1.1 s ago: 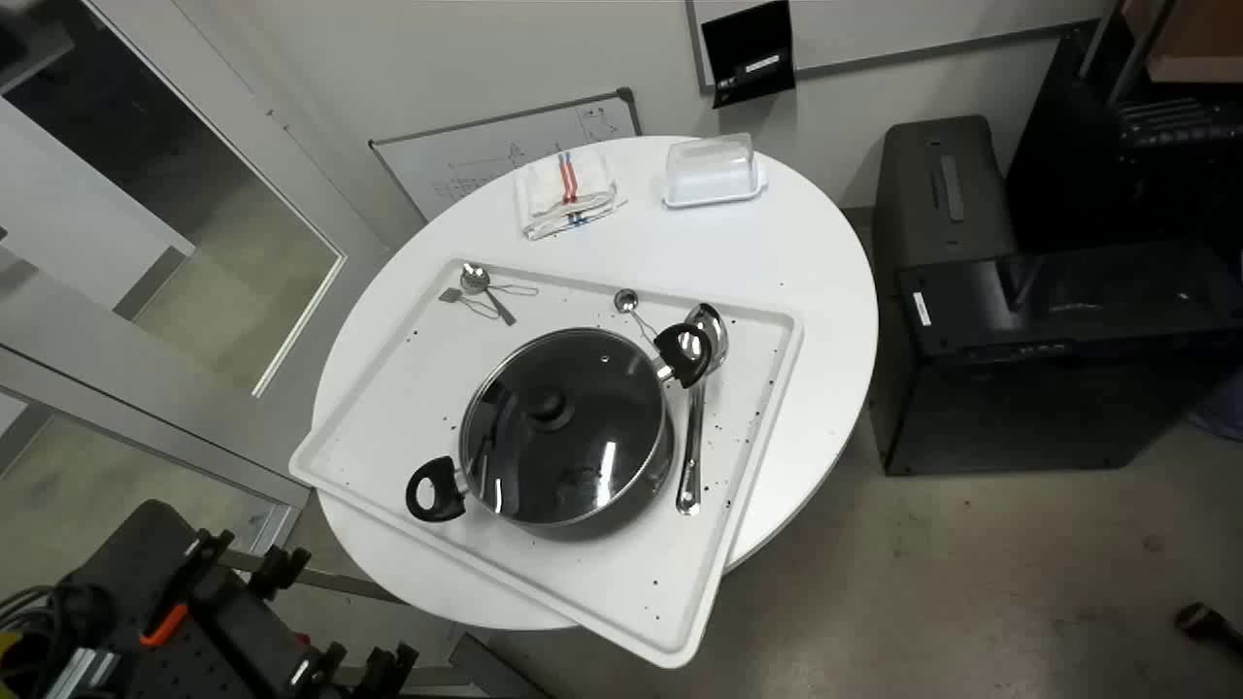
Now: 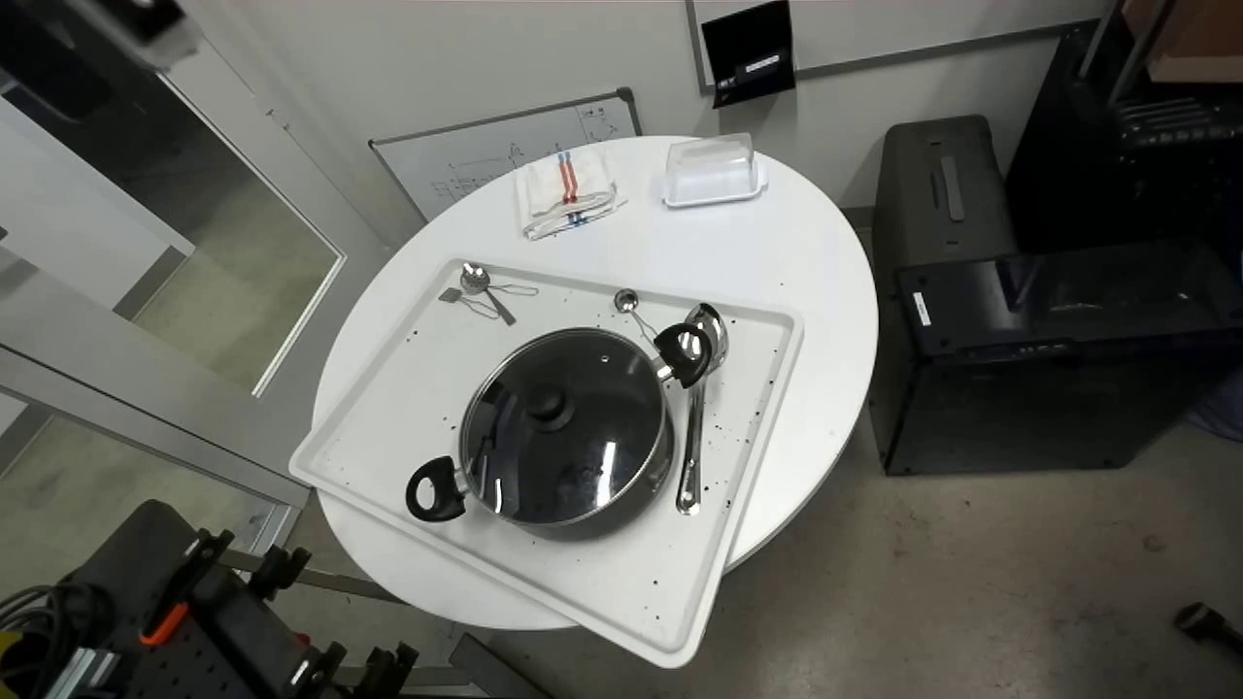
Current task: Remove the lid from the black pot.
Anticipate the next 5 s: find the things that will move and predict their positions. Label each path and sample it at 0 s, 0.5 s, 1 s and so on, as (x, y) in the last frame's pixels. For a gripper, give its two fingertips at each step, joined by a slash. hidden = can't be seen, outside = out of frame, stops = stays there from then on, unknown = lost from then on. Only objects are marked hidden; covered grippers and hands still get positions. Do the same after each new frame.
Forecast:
gripper: (179, 52)/(109, 108) (379, 169)/(265, 192) (455, 259)/(352, 272) (529, 314)/(439, 327) (563, 331)/(481, 351) (558, 348)/(480, 367) (561, 384)/(484, 401) (571, 395)/(494, 414) (581, 390)/(506, 409) (588, 393)/(513, 412) (577, 403)/(534, 414)

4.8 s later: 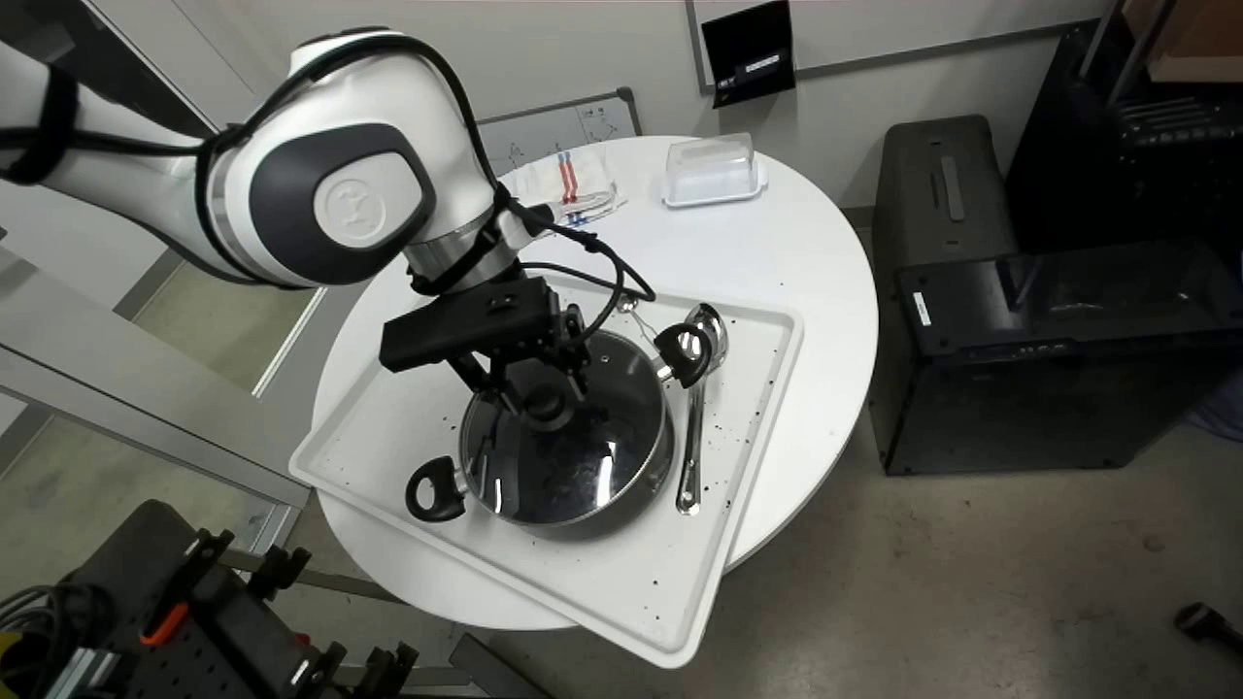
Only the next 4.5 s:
glass lid with black knob: (563, 427) (569, 425) (565, 412) (559, 396) (518, 366) (456, 344) (448, 356) (446, 370) (463, 392) (466, 400)
gripper: (584, 398)/(524, 414) (575, 404)/(536, 414) (574, 402)/(535, 412) (566, 369)/(526, 383) (520, 334)/(484, 355) (450, 311)/(421, 336) (423, 324)/(396, 348) (446, 343)/(421, 365) (466, 367)/(442, 388) (476, 364)/(437, 398)

